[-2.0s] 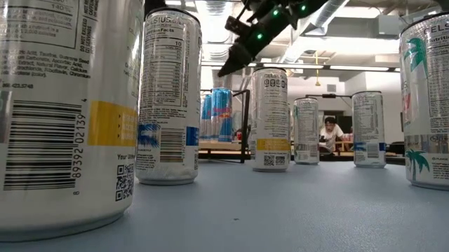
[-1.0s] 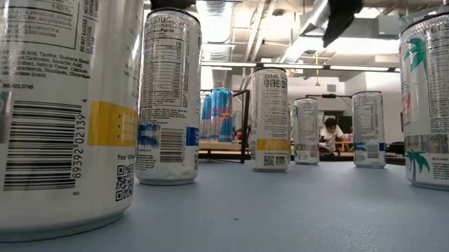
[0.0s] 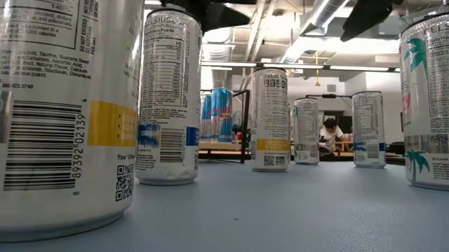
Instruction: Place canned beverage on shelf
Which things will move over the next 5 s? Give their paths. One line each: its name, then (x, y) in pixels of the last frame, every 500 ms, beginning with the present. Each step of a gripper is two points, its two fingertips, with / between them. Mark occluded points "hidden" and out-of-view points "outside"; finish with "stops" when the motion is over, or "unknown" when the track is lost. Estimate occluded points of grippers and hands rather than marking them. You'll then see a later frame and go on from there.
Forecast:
white Celsius can with yellow band: (270, 120) (270, 120) (270, 120) (270, 119) (257, 101) hidden hidden hidden hidden hidden hidden
left gripper: (257, 1)/(250, 21) (284, 51)/(274, 59) (281, 78)/(267, 82) (281, 82)/(264, 84) (272, 67)/(246, 70) (244, 56)/(217, 61) (206, 52)/(184, 58) (168, 49)/(151, 55) (168, 34)/(150, 41) outside outside
right gripper: (342, 41)/(343, 29) (341, 39)/(343, 26) (340, 42)/(342, 30) (340, 45)/(340, 34) (339, 45)/(339, 35) (338, 45)/(338, 35) (338, 45)/(338, 35) (338, 45)/(337, 36) (339, 45)/(338, 36) (333, 43)/(335, 32) (328, 41)/(331, 29)

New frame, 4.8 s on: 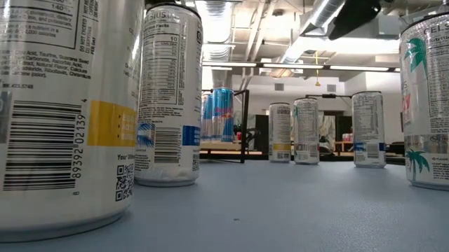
white Celsius can with yellow band: (280, 133) (280, 133) (280, 133) (280, 133) (280, 133) (280, 133) (281, 133) (282, 133) (283, 133) (281, 129) (285, 94)
right gripper: (330, 39)/(333, 26) (326, 43)/(329, 34) (299, 49)/(298, 44) (322, 37)/(319, 34) (331, 45)/(325, 45) (302, 73)/(291, 73) (289, 88)/(276, 88) (289, 97)/(276, 98) (290, 106)/(276, 108) (286, 100)/(274, 103) (296, 58)/(281, 56)

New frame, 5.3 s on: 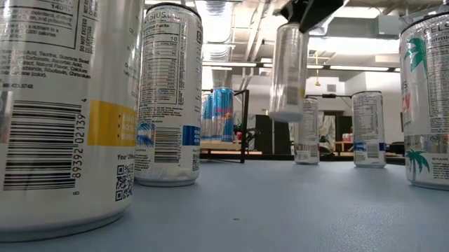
white Celsius can with yellow band: (288, 73) (273, 92) (268, 106) (271, 116) stops
left gripper: outside outside outside outside outside (277, 27)/(272, 41) (269, 26)/(263, 41) (262, 24)/(253, 41) (275, 29)/(267, 46) (278, 42)/(270, 59) (280, 58)/(267, 69)
right gripper: (302, 32)/(286, 27) (289, 47)/(266, 44) (278, 33)/(257, 36) (267, 0)/(254, 13) outside outside outside outside outside outside outside

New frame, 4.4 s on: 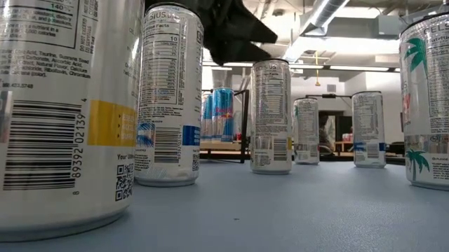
white Celsius can with yellow band: (271, 116) (271, 116) (272, 115) (246, 125) (244, 115) (225, 91) hidden hidden hidden hidden hidden
left gripper: (277, 39)/(271, 57) (280, 55)/(268, 67) (283, 71)/(265, 78) (256, 91)/(230, 97) (255, 80)/(227, 89) (239, 59)/(210, 66) outside outside outside outside outside

